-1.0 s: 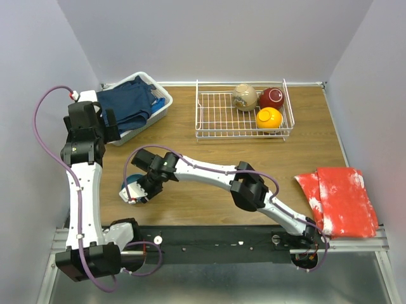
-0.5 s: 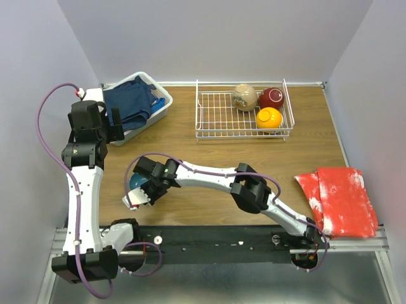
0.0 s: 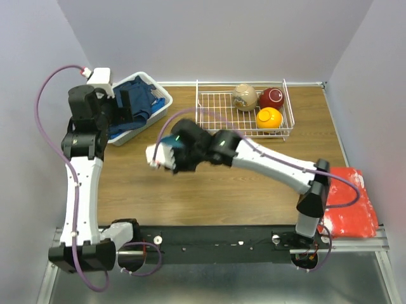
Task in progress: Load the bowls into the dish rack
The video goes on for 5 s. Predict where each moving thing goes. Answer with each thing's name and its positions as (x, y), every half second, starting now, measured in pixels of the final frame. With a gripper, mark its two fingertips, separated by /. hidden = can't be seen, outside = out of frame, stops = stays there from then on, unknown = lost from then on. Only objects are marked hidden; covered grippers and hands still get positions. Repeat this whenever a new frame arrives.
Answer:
blue bowl: (171, 145) (221, 107) (223, 113) (227, 114) (237, 115) (234, 116) (225, 114) (228, 117) (235, 118) (240, 122) (242, 122)
robot's left gripper: (106, 105)/(131, 106) (168, 83)/(187, 91) (183, 80)/(200, 89) (186, 84)/(203, 93) (187, 85)/(204, 93) stops
robot's right gripper: (174, 167)/(174, 167) (219, 99)/(219, 99) (220, 109)/(220, 109) (222, 110)/(222, 110) (233, 112)/(233, 112) (231, 111)/(231, 111) (221, 109)/(221, 109) (226, 112)/(226, 112) (238, 109)/(241, 114) (246, 107)/(251, 111) (254, 89)/(269, 91)

